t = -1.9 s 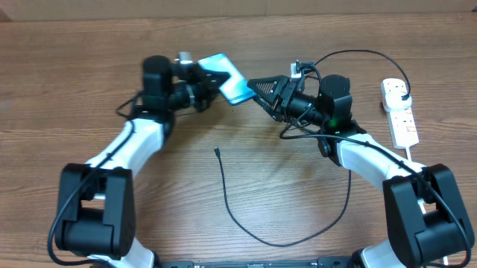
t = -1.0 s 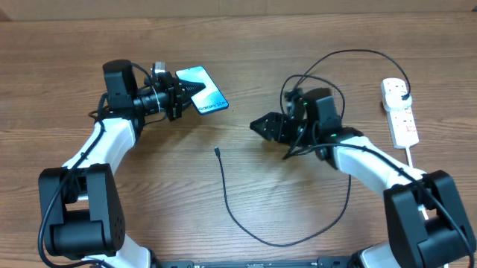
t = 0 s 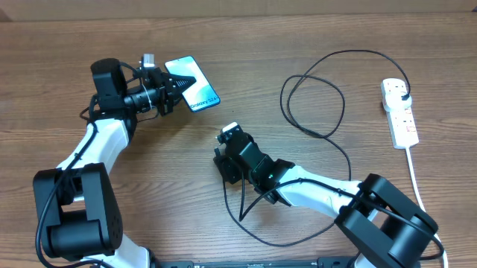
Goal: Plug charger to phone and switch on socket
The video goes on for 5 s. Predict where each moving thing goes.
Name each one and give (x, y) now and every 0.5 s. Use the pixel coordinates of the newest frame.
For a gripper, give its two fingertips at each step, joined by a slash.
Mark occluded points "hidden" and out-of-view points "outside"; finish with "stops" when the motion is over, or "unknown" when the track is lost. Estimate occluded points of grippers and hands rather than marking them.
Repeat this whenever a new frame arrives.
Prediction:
Galaxy smartphone with blue screen: (192, 83) (192, 84) (192, 84) (193, 86) (194, 89) (194, 89) (195, 90) (202, 93) (202, 93) (208, 91) (210, 85)
robot's left gripper: (195, 81)/(195, 81) (194, 81)/(194, 81) (194, 81)/(194, 81) (195, 83)/(195, 83) (196, 86)/(196, 86) (196, 86)/(196, 86) (196, 87)/(197, 87) (204, 91)/(204, 90) (207, 91)/(207, 91) (210, 88)/(210, 87) (213, 81)/(213, 80)
robot's right gripper: (218, 159)/(235, 148) (212, 168)/(227, 157) (219, 163)/(223, 159) (223, 161)/(223, 161) (232, 152)/(232, 152) (225, 157)/(225, 157) (224, 153)/(224, 153) (221, 150)/(221, 150) (224, 146)/(224, 146) (225, 140)/(225, 140) (239, 131)/(239, 131)

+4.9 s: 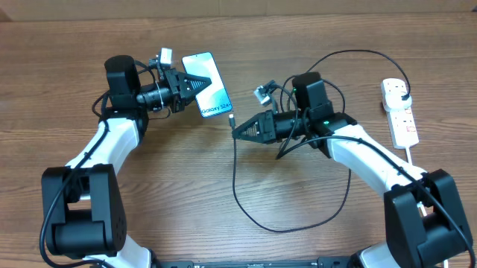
Galaxy smartphone with blue screen: (207, 85) (221, 85) (226, 87) (227, 89) stops
robot's left gripper: (210, 82)/(210, 82) (229, 81)/(229, 80) (231, 86)/(231, 85) (231, 87)/(231, 87) (232, 89)/(232, 89) stops
robot's right gripper: (235, 133)/(235, 133) (245, 134)/(245, 134) (243, 138)/(243, 138) (235, 146)/(235, 146) (234, 142)/(234, 142) (234, 140)/(234, 140) (234, 140)/(234, 140) (234, 142)/(234, 142) (235, 141)/(235, 141) (236, 140)/(236, 140) (235, 137)/(235, 137)

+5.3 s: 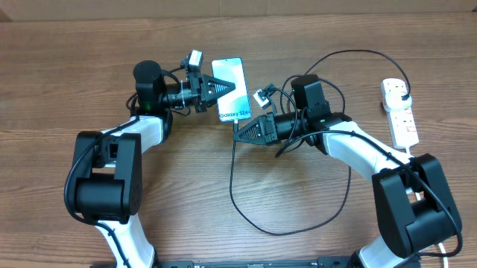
Galaxy smartphone with blue screen: (231, 89) (232, 92) (232, 92) (232, 94) (232, 97) (232, 98) (234, 100) (233, 101) (236, 119) (232, 116) (237, 120)
robot's left gripper: (235, 87)/(235, 87) (236, 89)/(236, 89) (236, 91)/(236, 91) (236, 92)/(236, 92) (236, 96)/(236, 96) (236, 96)/(236, 96) (237, 97)/(237, 97) (236, 100)/(237, 99) (236, 120)/(236, 120) (235, 117)/(235, 117) (235, 123)/(242, 119)
robot's right gripper: (235, 137)/(235, 137) (235, 137)/(235, 137) (235, 137)/(235, 137) (235, 137)/(235, 137) (235, 137)/(235, 137) (235, 136)/(236, 136) (238, 137)/(243, 137) (267, 137)/(279, 134) (269, 140)/(282, 136) stops

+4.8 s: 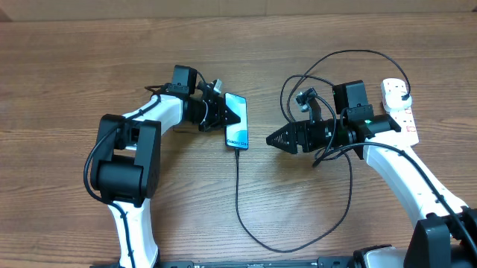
robot's left gripper: (239, 121)/(240, 120) (233, 124)/(242, 118) (233, 124)/(238, 120) (222, 127)/(244, 112) (190, 132)/(215, 115) (189, 113)/(220, 105) (215, 105)/(250, 109) (215, 103)/(251, 107) stops
robot's right gripper: (269, 141)/(283, 137) (269, 141)/(283, 137) (270, 143)/(285, 139) (270, 143)/(285, 140) (310, 118)/(329, 123) (413, 99)/(432, 120) (435, 102)/(435, 102) (417, 106)/(417, 106) (409, 109)/(409, 109) (407, 110)/(407, 110) (406, 112)/(406, 112)

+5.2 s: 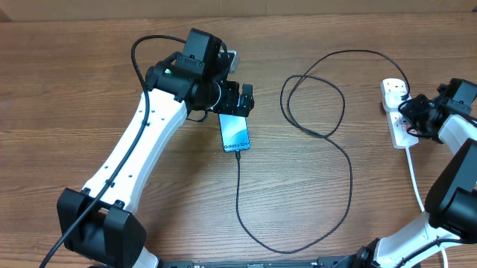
robot's left gripper: (216, 101)/(251, 104) (216, 101)/(251, 104) (216, 101)/(251, 104) (216, 101)/(251, 104) (216, 101)/(251, 104) (216, 101)/(251, 104) (216, 101)/(251, 104) (216, 101)/(251, 104) (215, 104)/(250, 107) (214, 114)/(249, 119) (195, 131)/(235, 143)
robot's right gripper: (404, 113)/(404, 113) (403, 113)/(403, 113) (412, 111)/(412, 111) (412, 109)/(412, 109) (409, 110)/(409, 110) (409, 109)/(409, 109) (407, 110)/(407, 110) (404, 112)/(404, 112) (390, 112)/(390, 112) (374, 102)/(374, 102) (294, 147)/(324, 135)

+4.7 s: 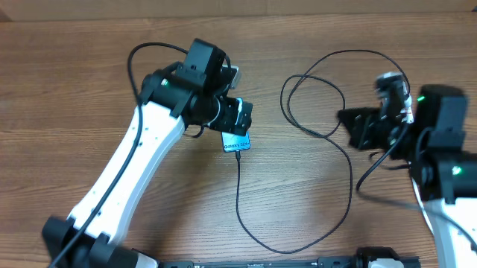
robot's left gripper: (211, 117)/(248, 124) (177, 153)/(219, 163) (157, 176)/(199, 184) (156, 176)/(199, 184) (143, 180)/(186, 183) (100, 160)/(140, 148) (97, 156)/(135, 145) (99, 157)/(139, 148) (110, 164)/(147, 154) stops
robot's right gripper: (337, 116)/(337, 116) (286, 157)/(318, 144) (281, 158)/(313, 145) stops

